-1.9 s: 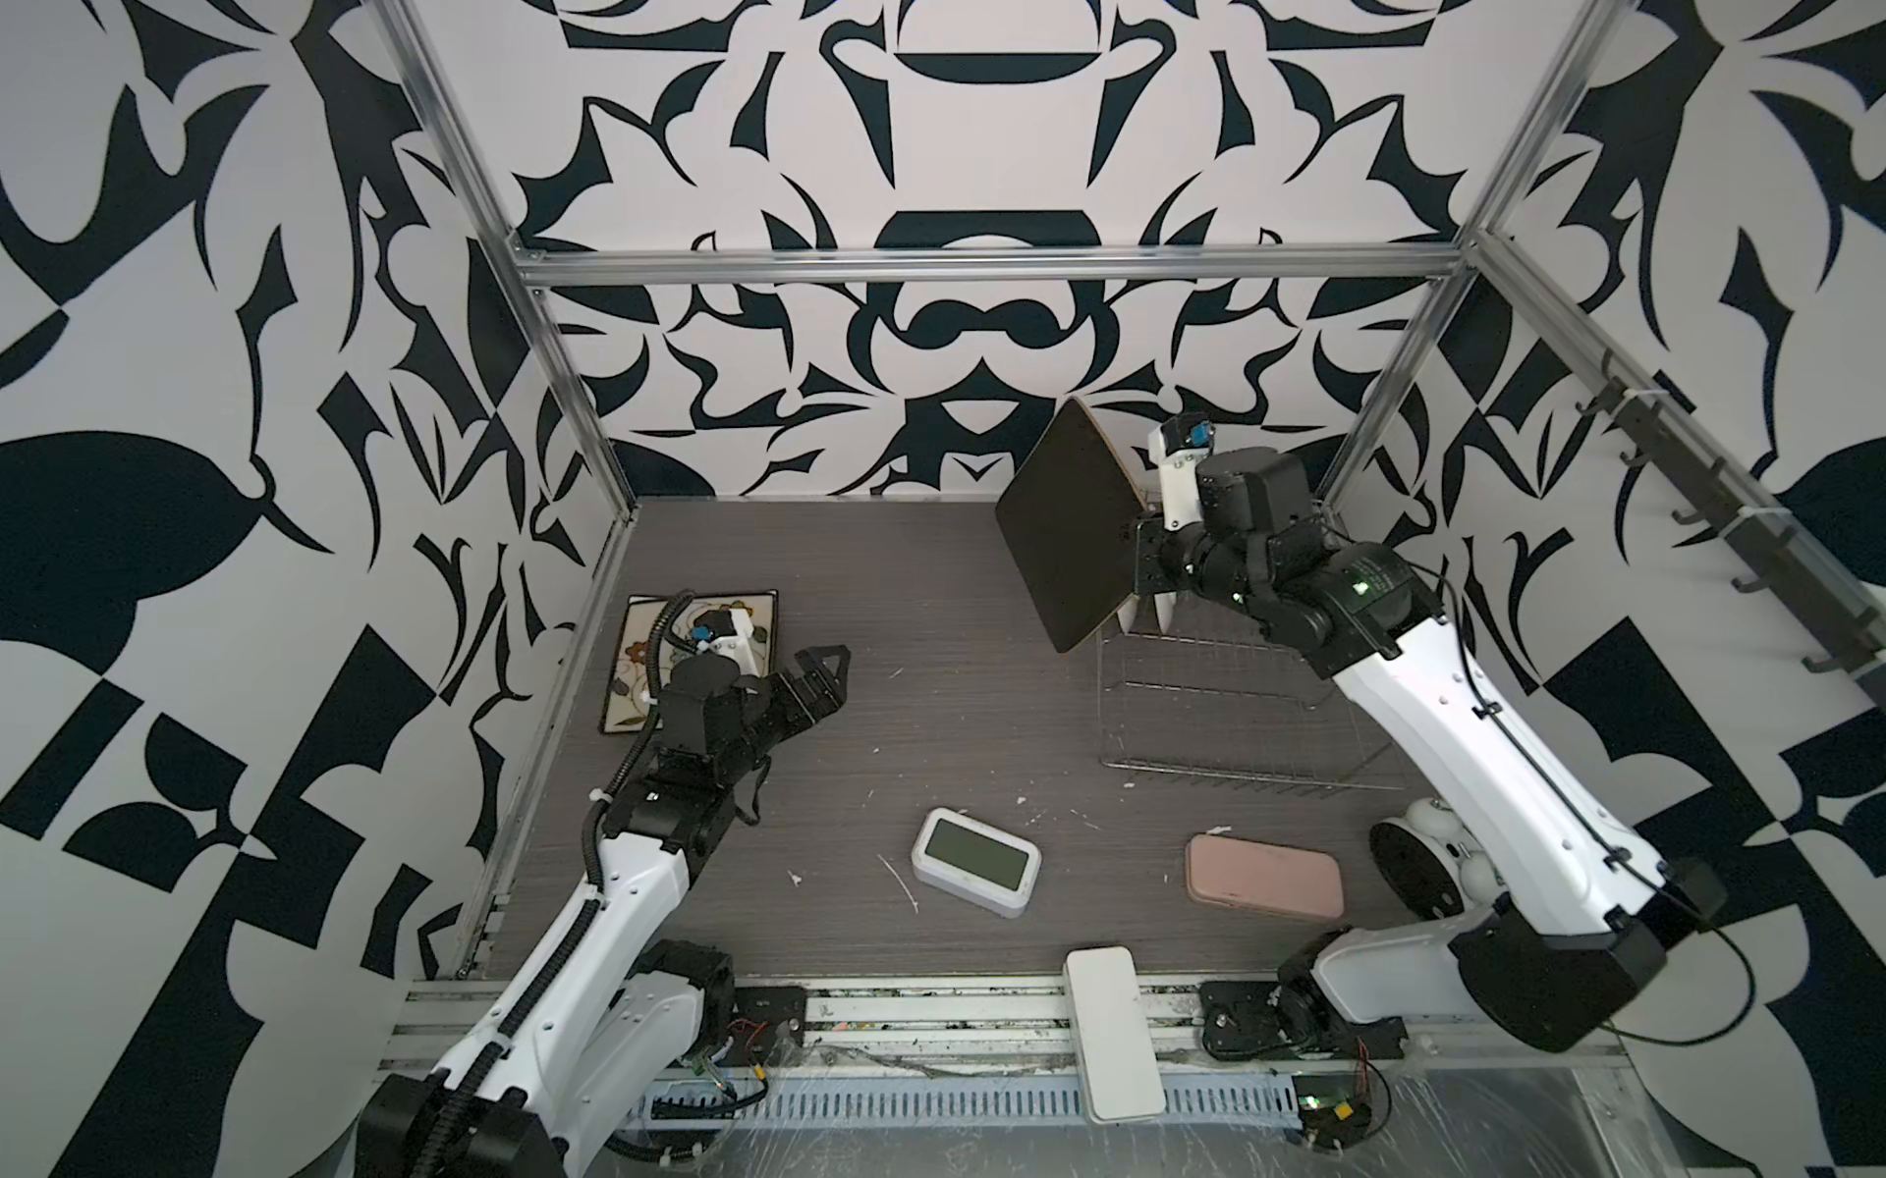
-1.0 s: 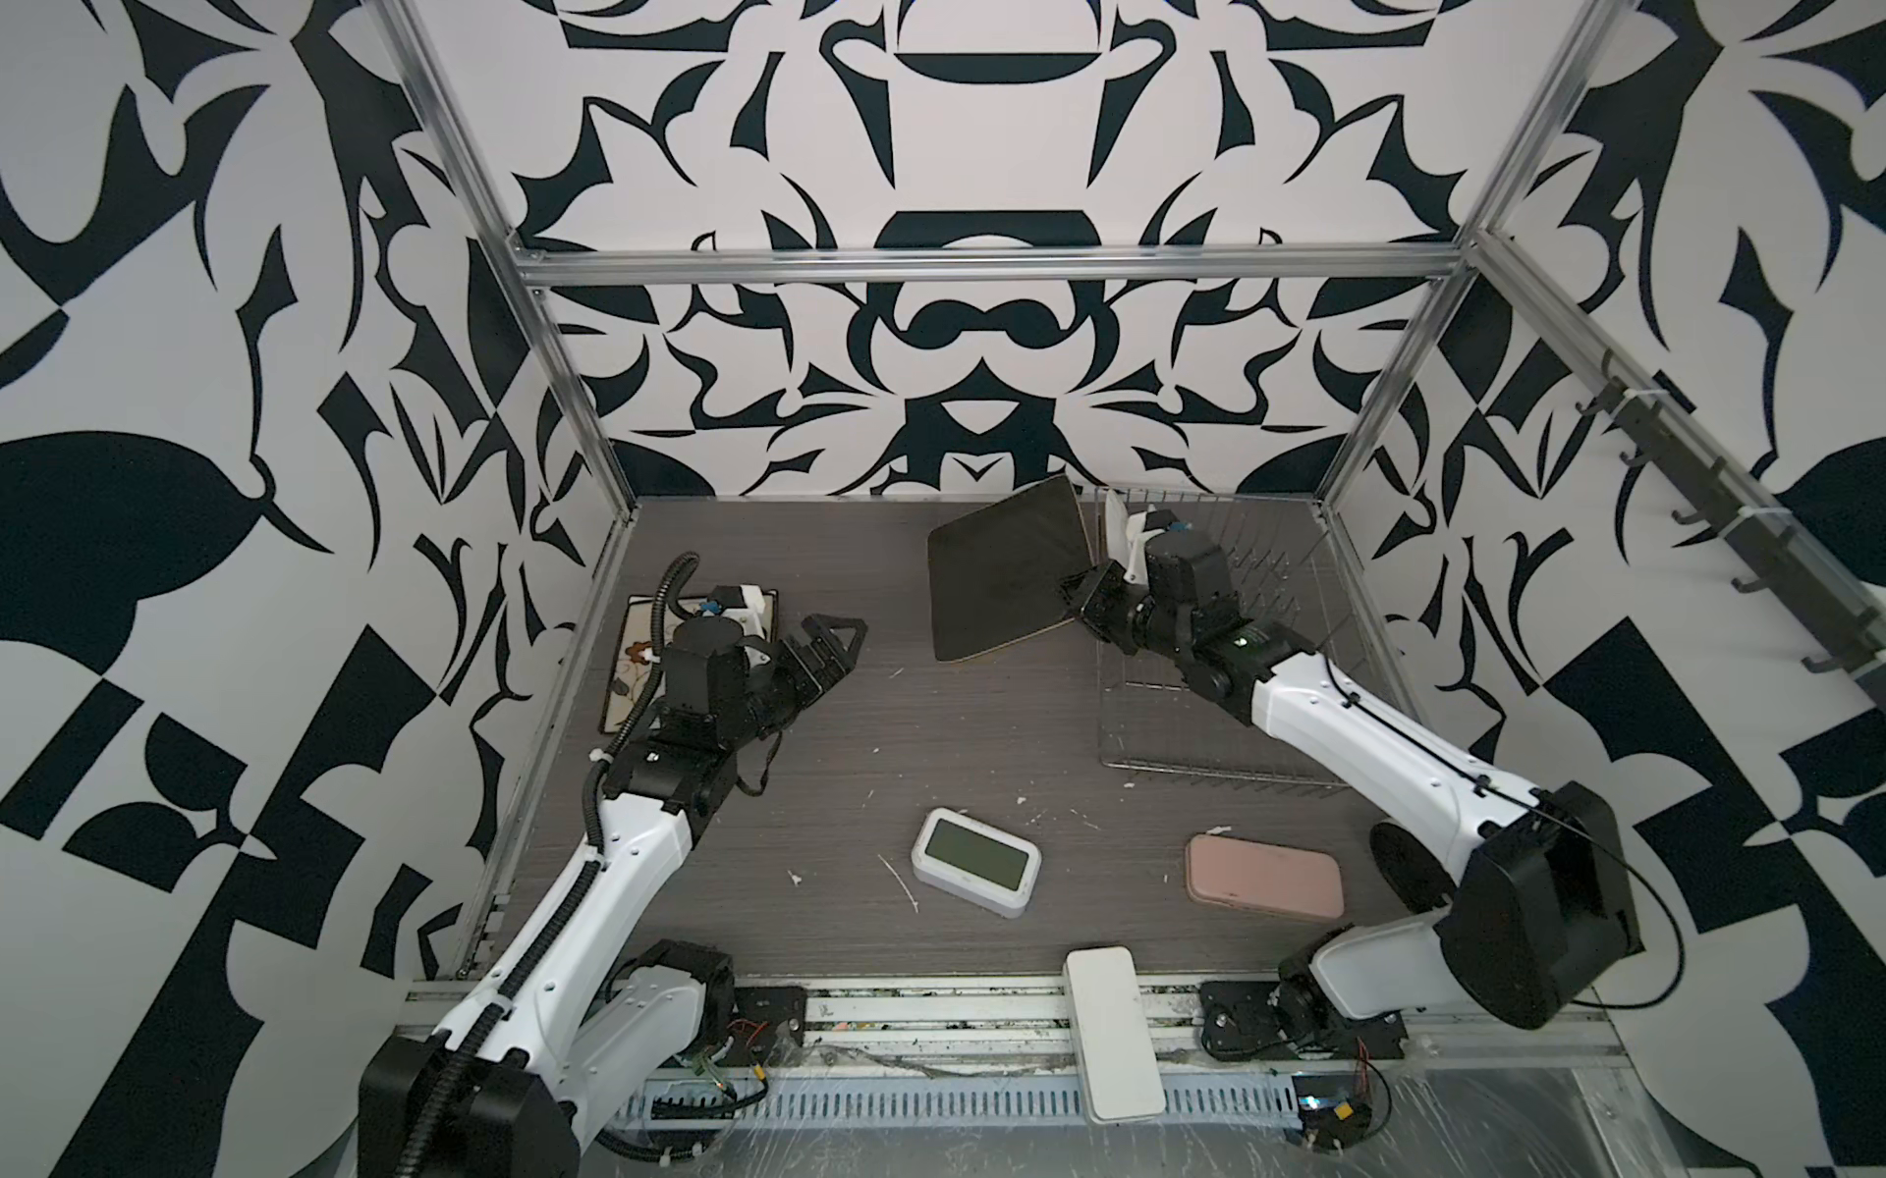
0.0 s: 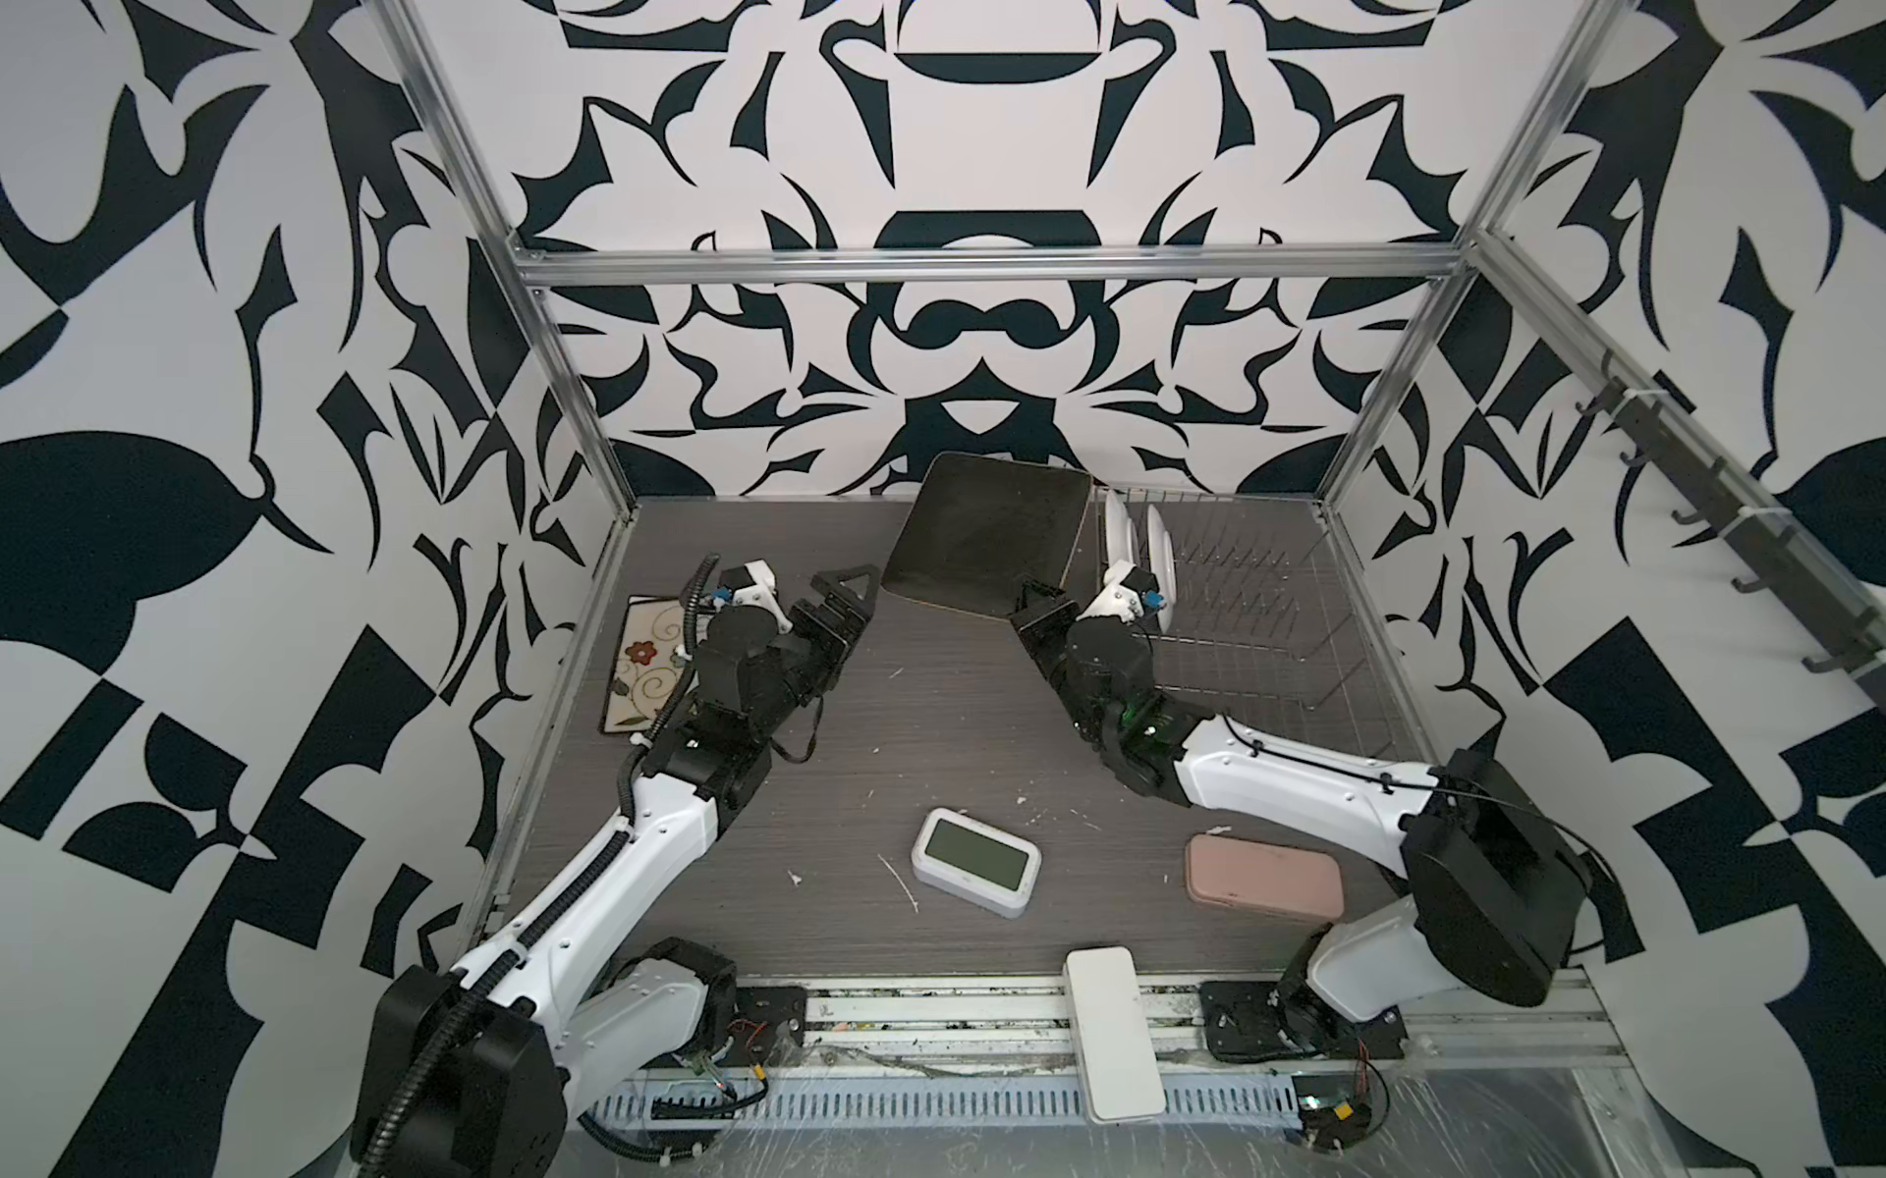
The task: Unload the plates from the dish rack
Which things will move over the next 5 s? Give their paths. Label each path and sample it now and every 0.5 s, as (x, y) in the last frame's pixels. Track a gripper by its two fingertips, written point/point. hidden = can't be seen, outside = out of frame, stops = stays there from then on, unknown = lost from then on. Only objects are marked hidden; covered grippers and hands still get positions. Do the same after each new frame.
black square plate: (987, 536) (990, 521) (974, 535) (972, 531) (972, 530) (970, 526) (977, 530) (969, 537) (914, 558) (784, 571) (729, 602)
robot's left gripper: (852, 623)/(877, 571) (892, 614)/(915, 566) (931, 608)/(946, 575) (946, 594)/(954, 571) (949, 589)/(955, 570) (951, 580)/(953, 571) (950, 581)/(951, 574) (943, 585)/(945, 579) (897, 607)/(898, 600) (780, 623)/(781, 616) (721, 654)/(721, 645)
robot's right gripper: (1021, 575)/(1025, 582) (1019, 569)/(1022, 576) (1003, 582)/(1006, 589) (1002, 578)/(1005, 586) (999, 579)/(1001, 586) (999, 575)/(1001, 583) (997, 569)/(1001, 589) (1013, 563)/(1017, 594) (1010, 567)/(1014, 600) (1007, 570)/(1010, 604) (955, 588)/(964, 621)

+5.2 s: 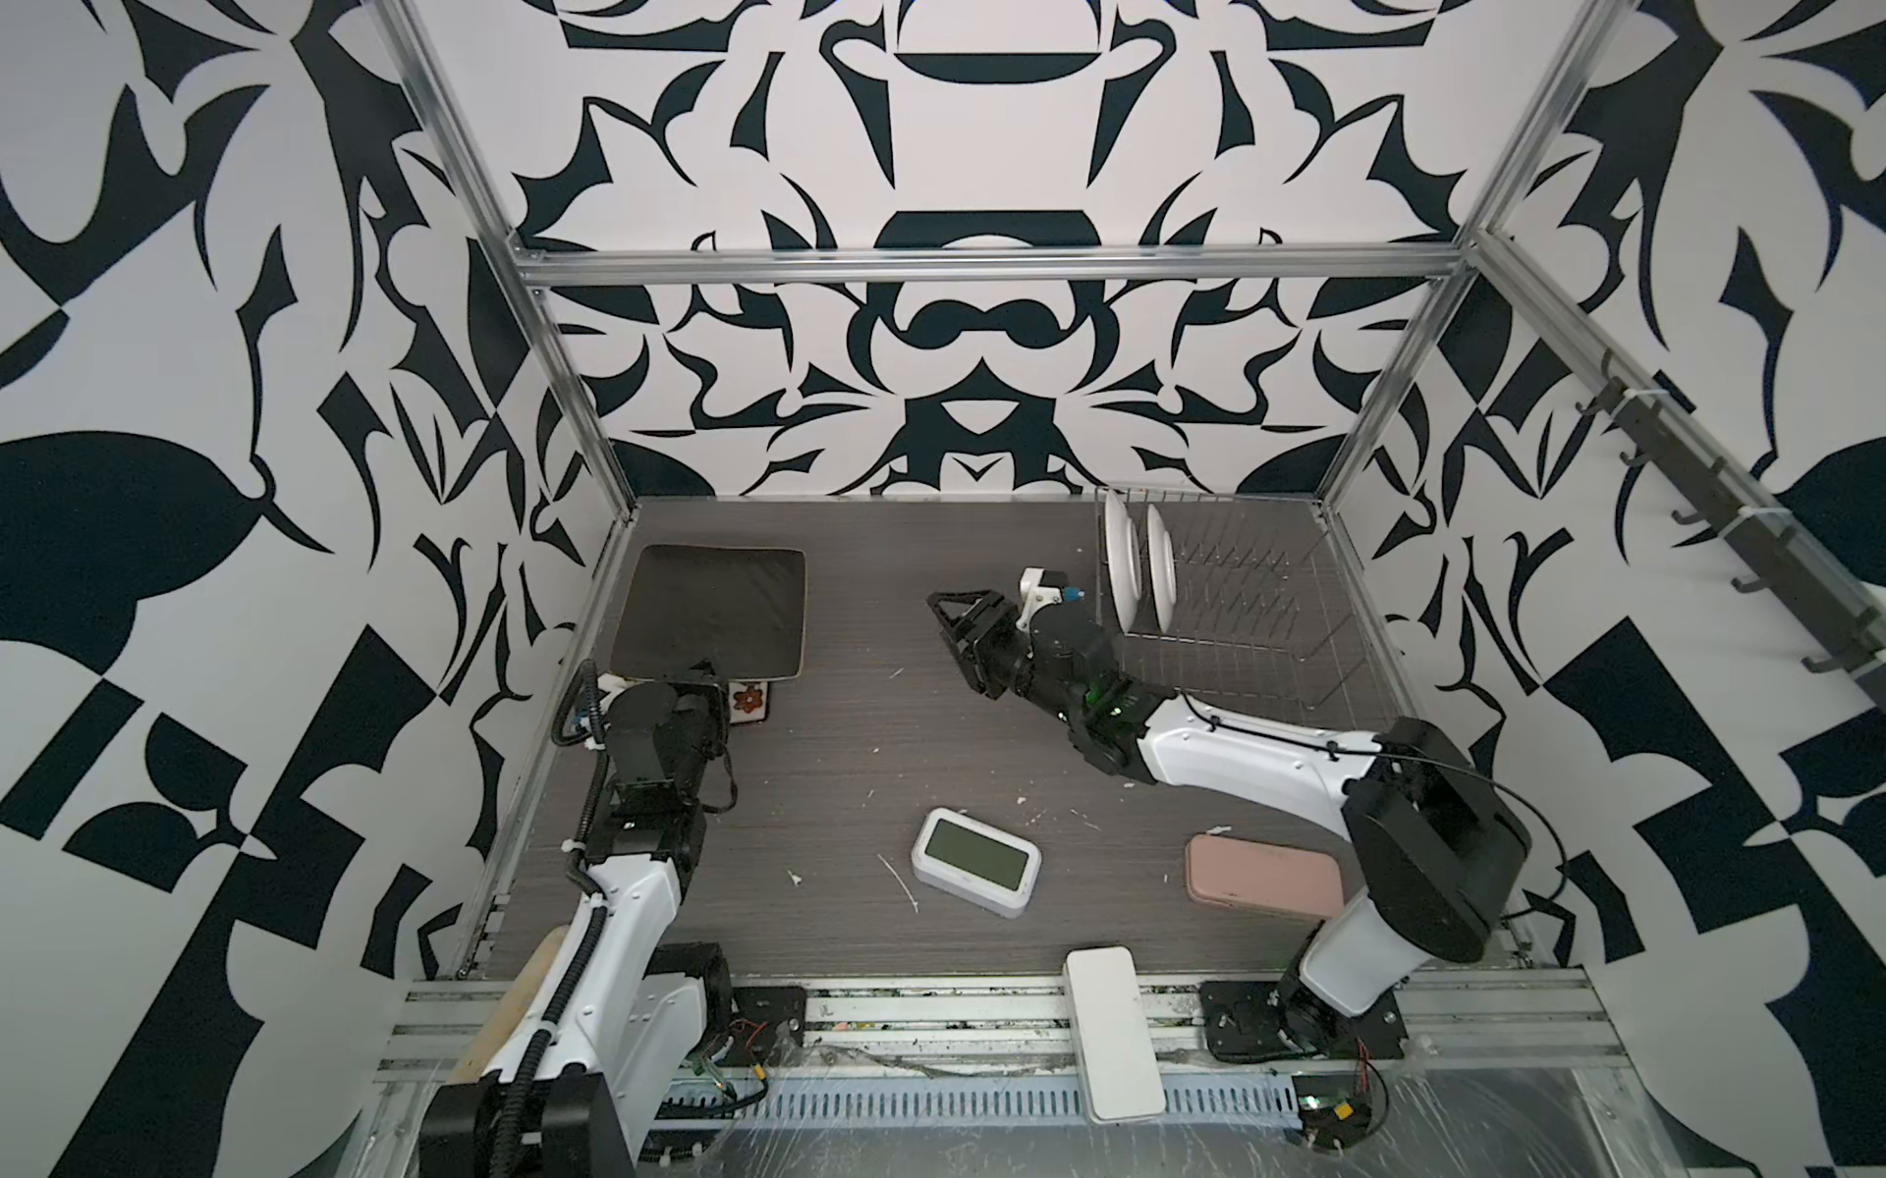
black square plate: (710, 613) (690, 635) (690, 660) stops
robot's left gripper: (711, 661)/(710, 652) (682, 680)/(680, 671) (687, 701)/(686, 691) stops
robot's right gripper: (931, 599)/(943, 631) (892, 633)/(911, 665) (873, 643)/(901, 681) stops

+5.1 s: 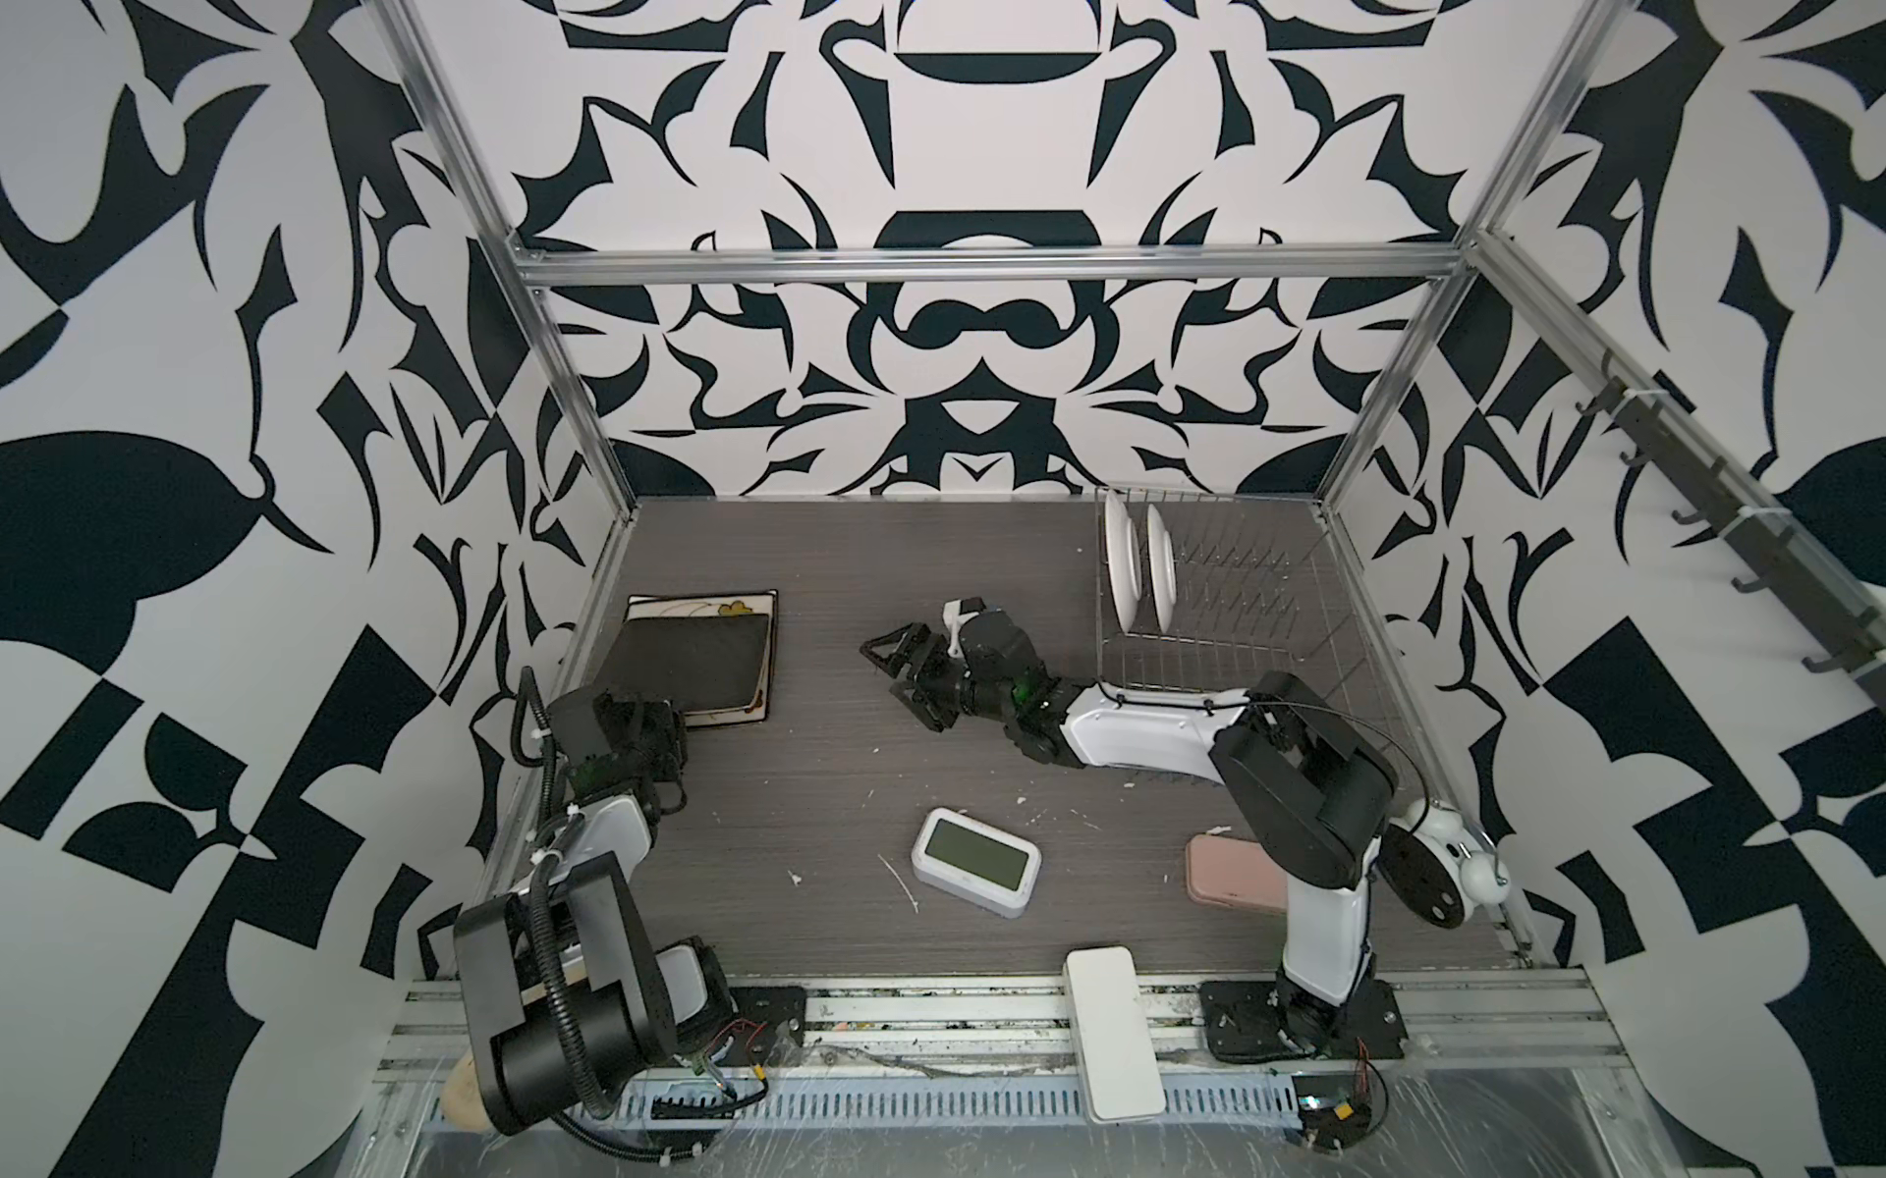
robot's left gripper: (676, 704)/(674, 695) (676, 704)/(675, 691) (675, 707)/(671, 673) (674, 710)/(670, 657) (684, 718)/(680, 662) (686, 726)/(680, 660) (685, 730)/(680, 659) (682, 734)/(678, 662) (673, 726)/(671, 652) (691, 713)/(705, 645) (796, 701)/(838, 649)
robot's right gripper: (862, 649)/(891, 688) (862, 649)/(891, 688) (862, 649)/(891, 688) (862, 647)/(891, 686) (862, 646)/(891, 685) (863, 647)/(892, 686) (865, 646)/(893, 685) (872, 647)/(901, 686) (891, 638)/(921, 676) (933, 626)/(988, 647) (1046, 618)/(1124, 624)

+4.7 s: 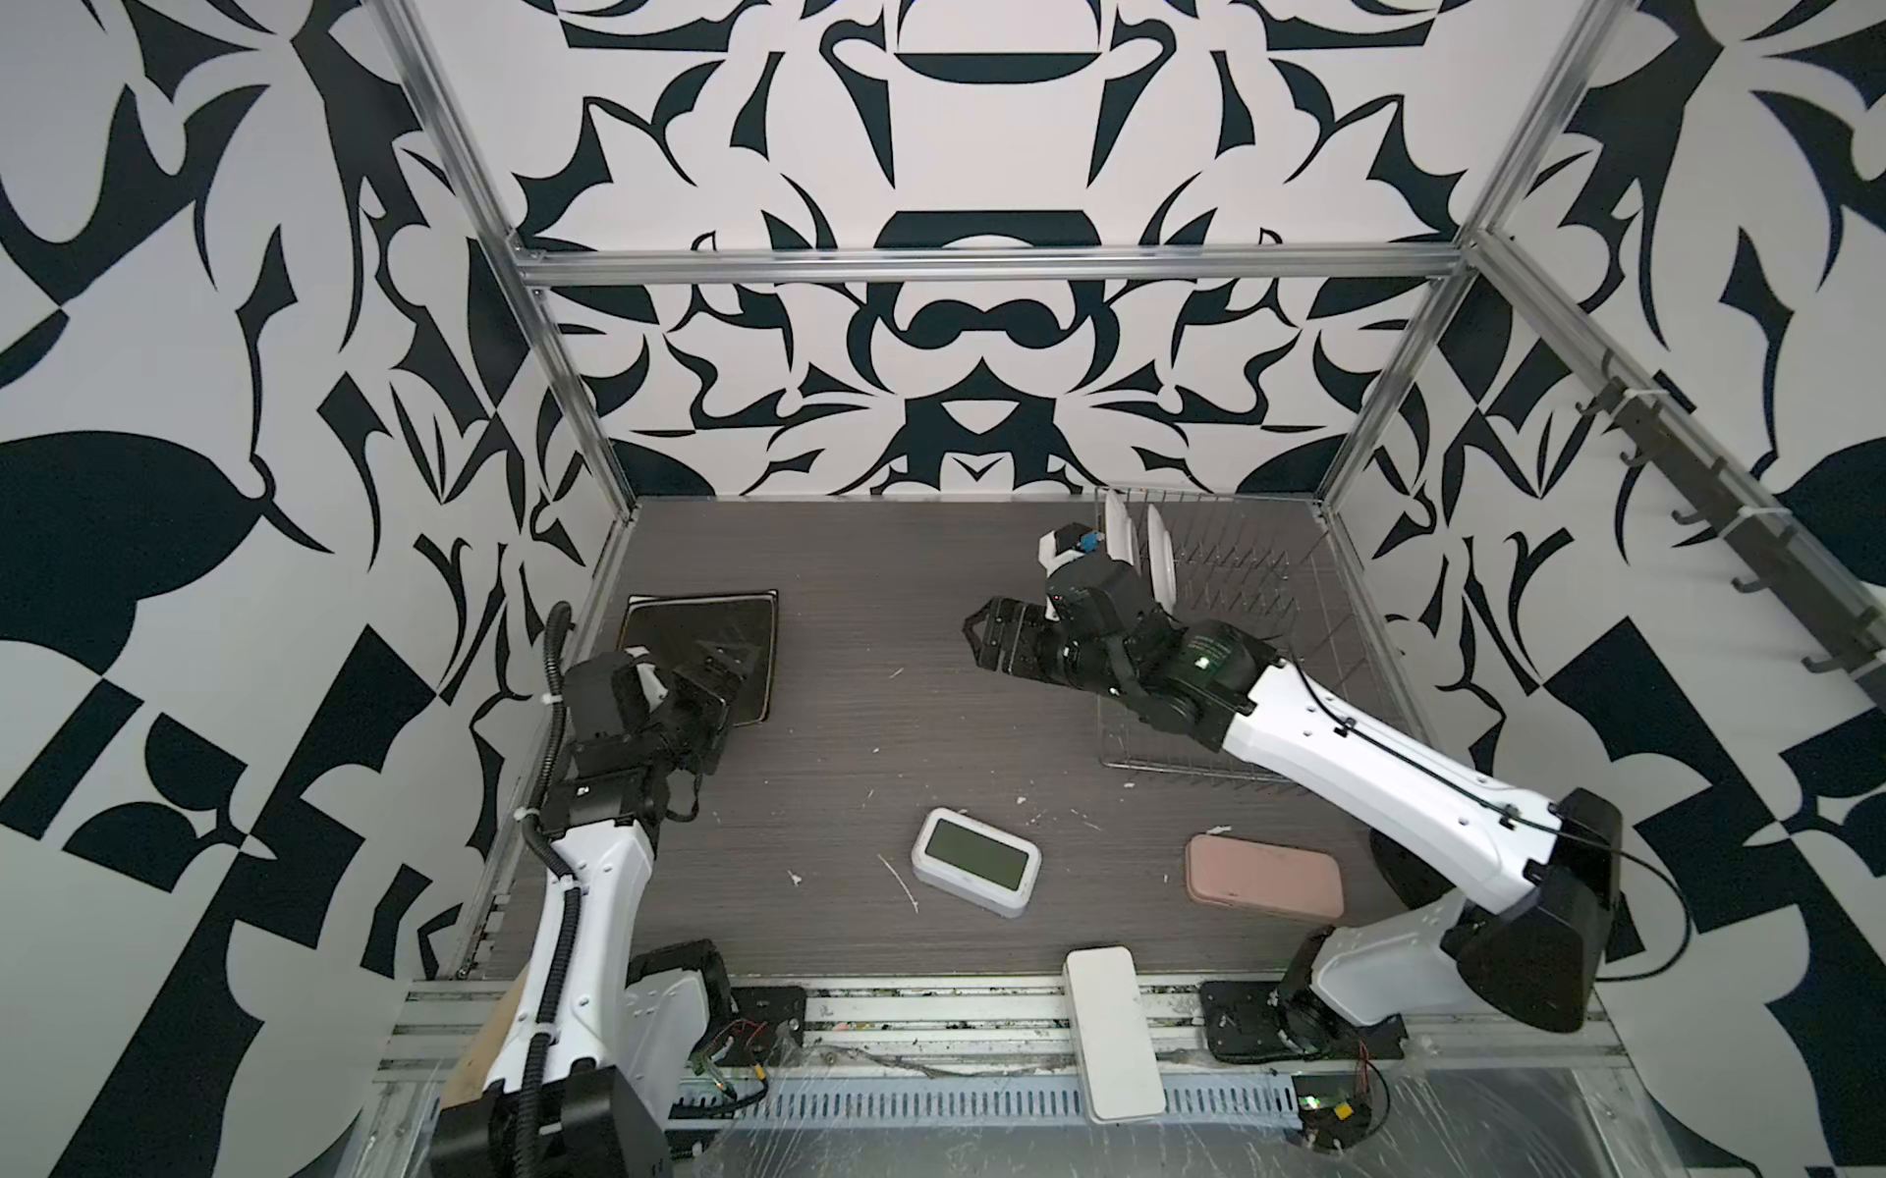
robot's left gripper: (731, 714)/(755, 650) (825, 711)/(873, 663) (837, 740)/(889, 696) (841, 738)/(895, 699) (860, 724)/(915, 687) (870, 708)/(924, 673) stops
robot's right gripper: (966, 626)/(1029, 640) (1080, 612)/(1148, 612) (1109, 582)/(1165, 572) (1088, 582)/(1136, 570) (1083, 569)/(1125, 558) (1095, 553)/(1130, 544) (1108, 552)/(1137, 544) (1112, 548)/(1138, 542) (1116, 551)/(1137, 546) stops

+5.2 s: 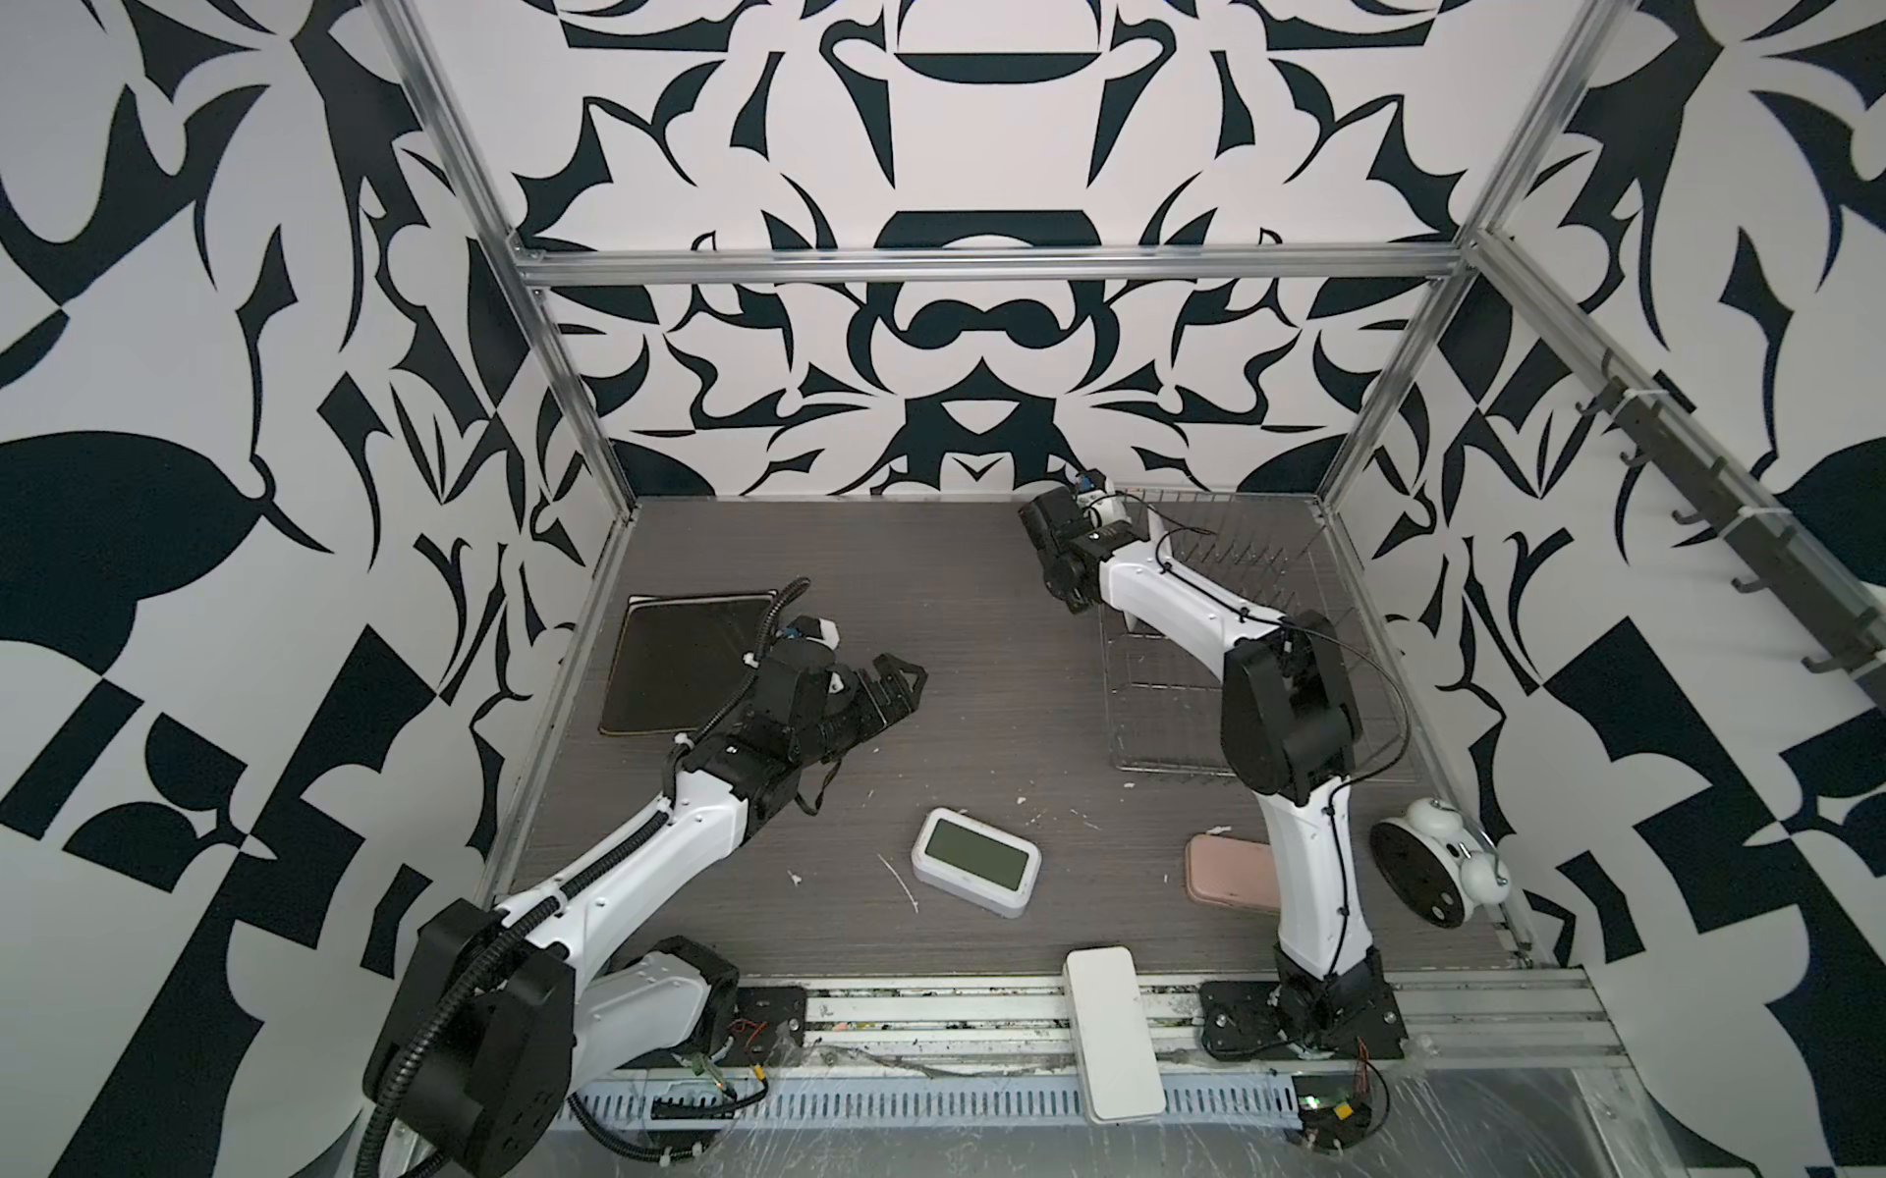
round white plate with green rim: (1120, 557) (1110, 541) (1099, 524) (1096, 515) (1111, 543) (1026, 643) (997, 662) (1001, 656) (999, 651) (996, 657) (958, 646)
robot's left gripper: (872, 709)/(925, 675) (871, 709)/(925, 675) (871, 709)/(925, 674) (871, 705)/(924, 671) (876, 690)/(924, 655) (896, 676)/(938, 641) (905, 679)/(943, 647) (917, 688)/(945, 661) (929, 679)/(945, 664) (936, 667)/(938, 664) (899, 659)/(901, 656)
robot's right gripper: (1127, 554)/(1135, 552) (1128, 539)/(1135, 537) (1124, 522)/(1131, 520) (1110, 509)/(1118, 507) (1146, 558)/(1156, 559) (1055, 655)/(1062, 657) (1031, 672)/(1036, 674) (1042, 664)/(1046, 668) (1033, 665)/(1037, 669) (1030, 671)/(1033, 675) (1042, 639)/(1057, 669)

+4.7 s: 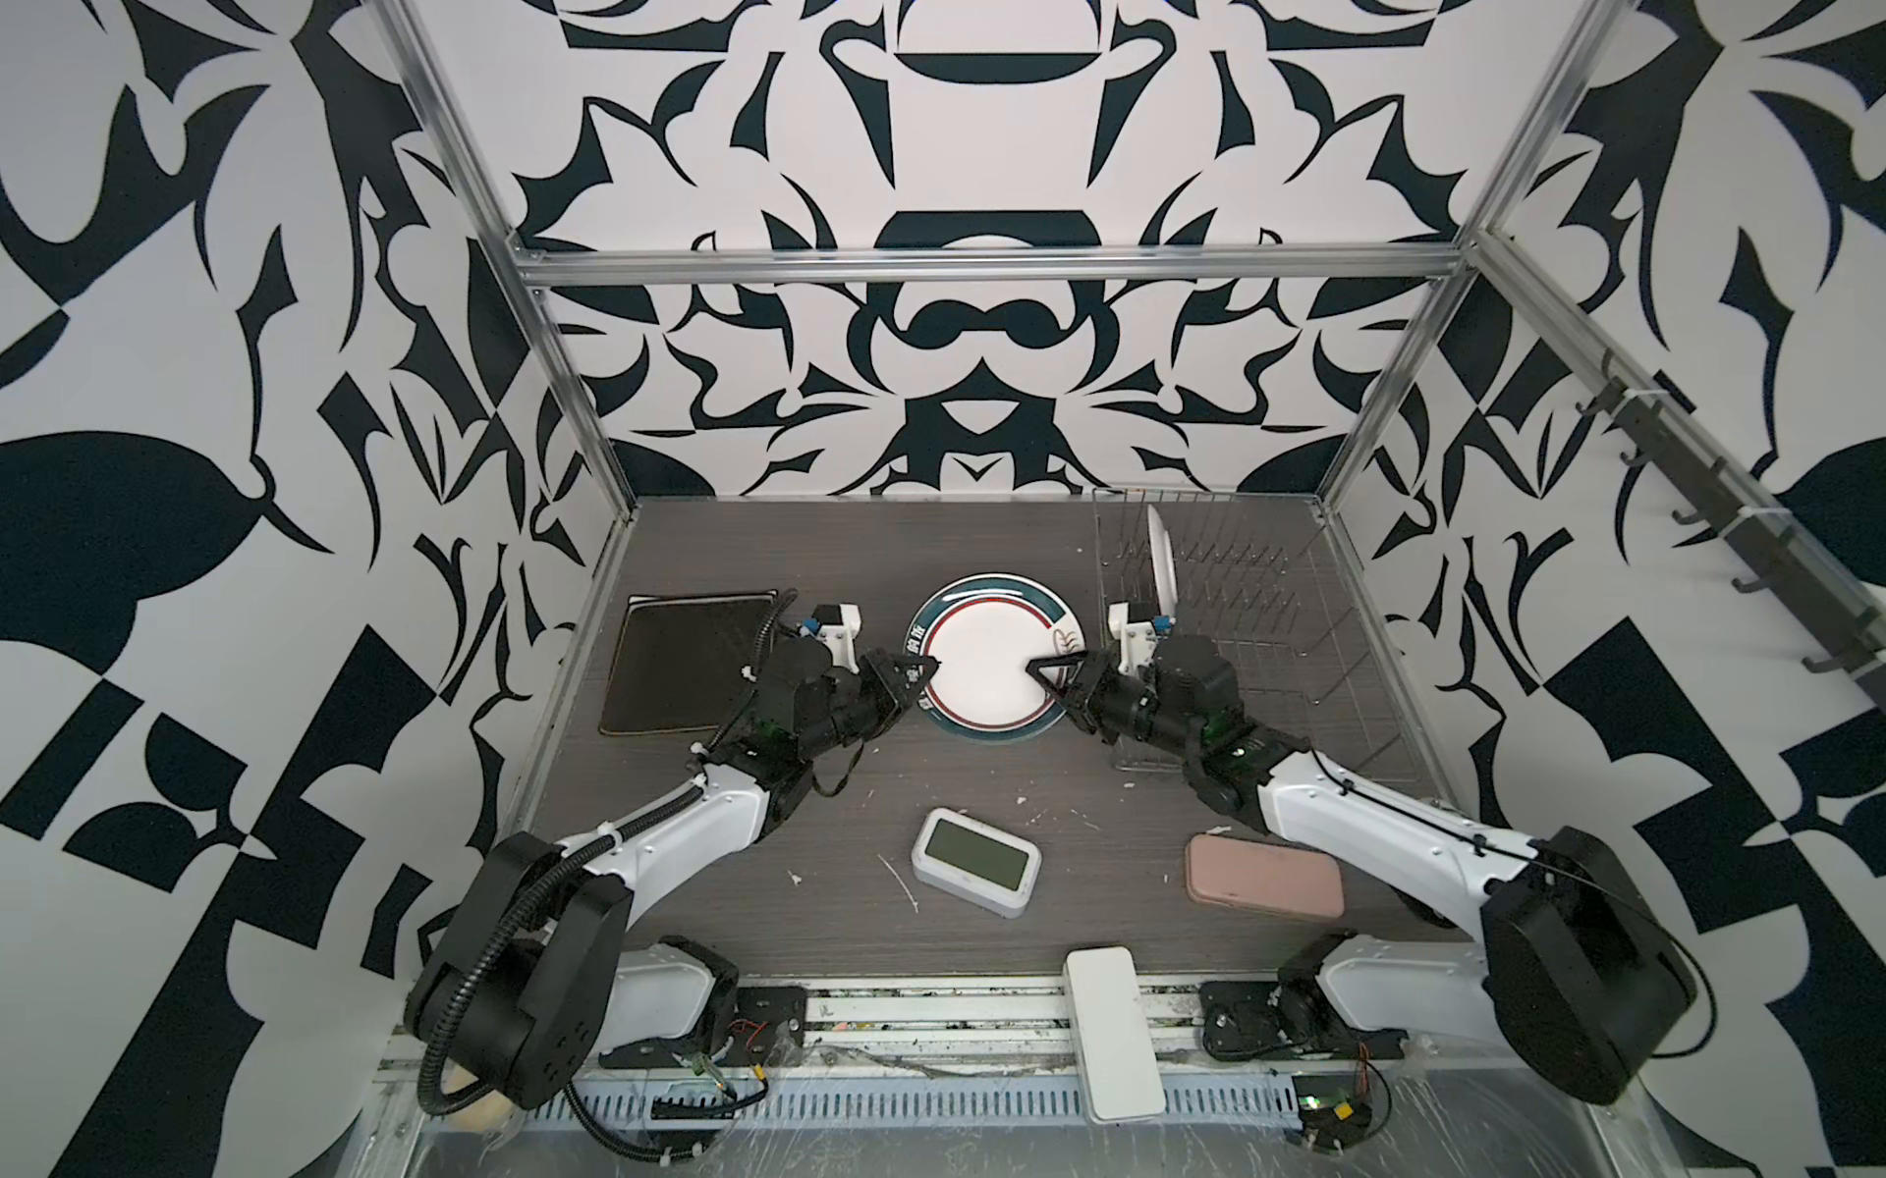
round white plate with green rim: (993, 657) (942, 644) (924, 652) (912, 656) stops
robot's left gripper: (931, 664)/(933, 662) (884, 661)/(887, 658) (862, 681)/(865, 677) (866, 677)/(868, 673) (862, 673)/(864, 669) (861, 676)/(863, 673) (856, 677)/(858, 674) (850, 680)/(857, 666) (843, 695)/(862, 657) stops
robot's right gripper: (1031, 664)/(1039, 676) (1047, 628)/(1062, 661) (1061, 606)/(1081, 641) (1066, 609)/(1092, 641) (1077, 614)/(1103, 647) (1084, 613)/(1110, 647) (1084, 614)/(1111, 648) (1085, 614)/(1111, 647) (1090, 614)/(1117, 648) (1124, 605)/(1165, 634) (1158, 590)/(1217, 605)

